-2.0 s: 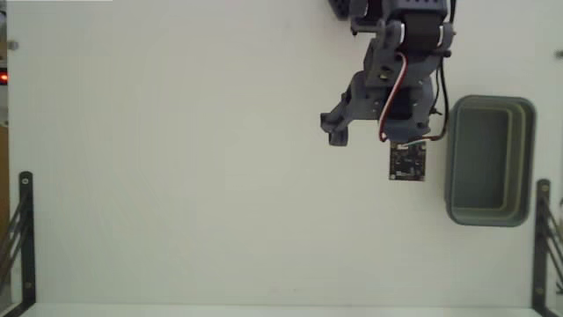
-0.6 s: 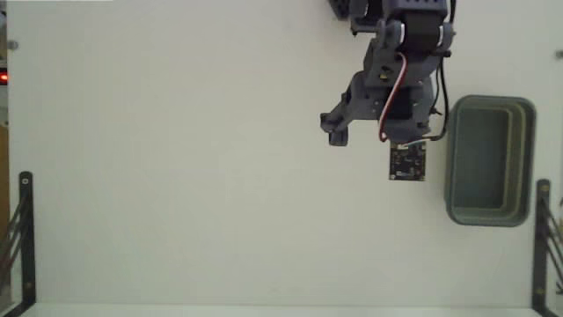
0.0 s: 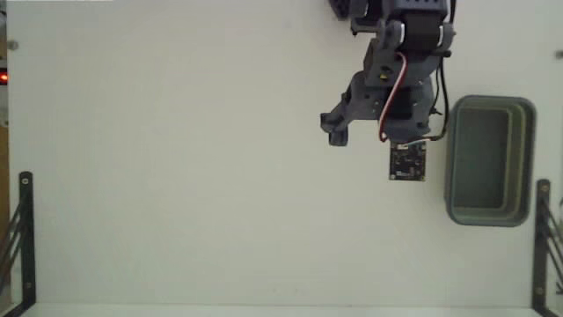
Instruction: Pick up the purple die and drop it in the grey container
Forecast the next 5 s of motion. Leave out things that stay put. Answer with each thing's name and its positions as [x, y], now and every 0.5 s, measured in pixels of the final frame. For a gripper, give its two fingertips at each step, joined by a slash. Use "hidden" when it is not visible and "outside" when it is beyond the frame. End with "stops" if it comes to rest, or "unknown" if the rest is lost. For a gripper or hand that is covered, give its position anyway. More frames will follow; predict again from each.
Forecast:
purple die: hidden [205, 82] [214, 103] [223, 124] [225, 128] stops

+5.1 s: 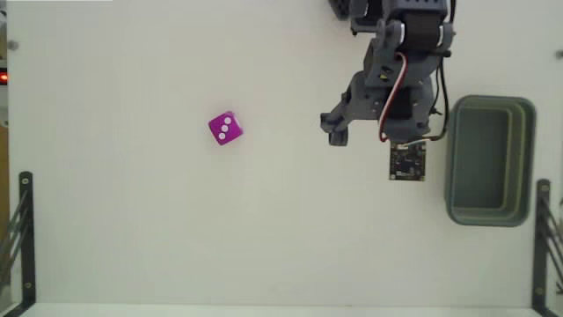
gripper: [380, 131]/[379, 58] [380, 131]/[379, 58] [380, 131]/[379, 58] [380, 131]/[379, 58] [380, 131]/[379, 58] [380, 131]/[379, 58] [380, 131]/[379, 58] [380, 131]/[379, 58] [380, 131]/[379, 58] [371, 131]/[375, 58] [355, 128]/[367, 58]

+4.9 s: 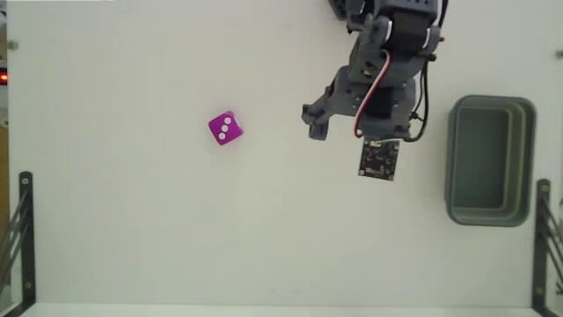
gripper: [359, 129]/[369, 58] [341, 125]/[361, 56] [324, 119]/[353, 54] [309, 111]/[345, 51] [295, 103]/[339, 47] [282, 92]/[333, 43] [271, 81]/[327, 38] [270, 81]/[327, 38] [271, 82]/[327, 38] [274, 85]/[329, 40] [272, 87]/[327, 42]

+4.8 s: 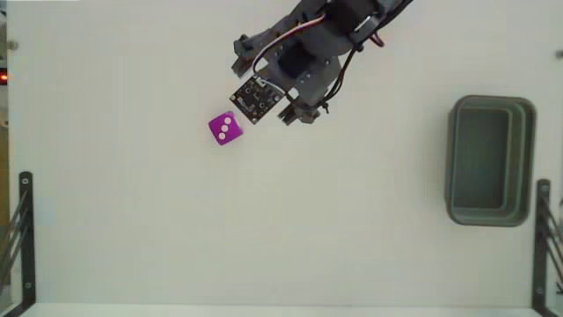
gripper: [274, 85]/[329, 40] [266, 93]/[321, 47] [255, 106]/[310, 59] [242, 119]/[298, 72] [232, 129]/[288, 82] [227, 134]/[283, 87] [227, 134]/[283, 87] [226, 136]/[281, 88] [224, 137]/[279, 90] stops

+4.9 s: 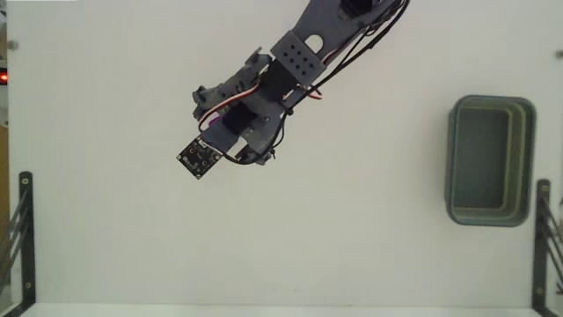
gripper: [225, 137]/[279, 91] [226, 137]/[278, 92] [226, 136]/[278, 92] [226, 136]/[278, 93] [228, 135]/[279, 92] [227, 135]/[278, 92] [227, 136]/[277, 94] [227, 136]/[275, 96] [227, 136]/[272, 98] [227, 136]/[270, 100] [227, 137]/[268, 102]

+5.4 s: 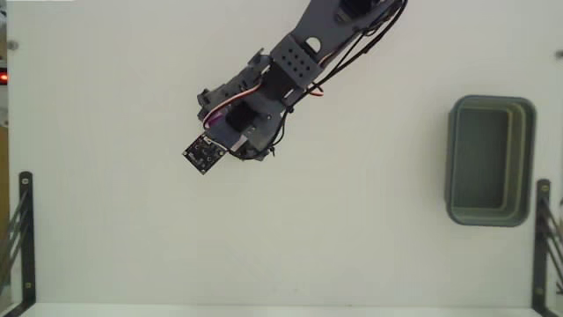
gripper: [226, 137]/[266, 103] [226, 137]/[263, 106] [225, 137]/[261, 107] [225, 137]/[258, 109] [225, 137]/[255, 112] stops

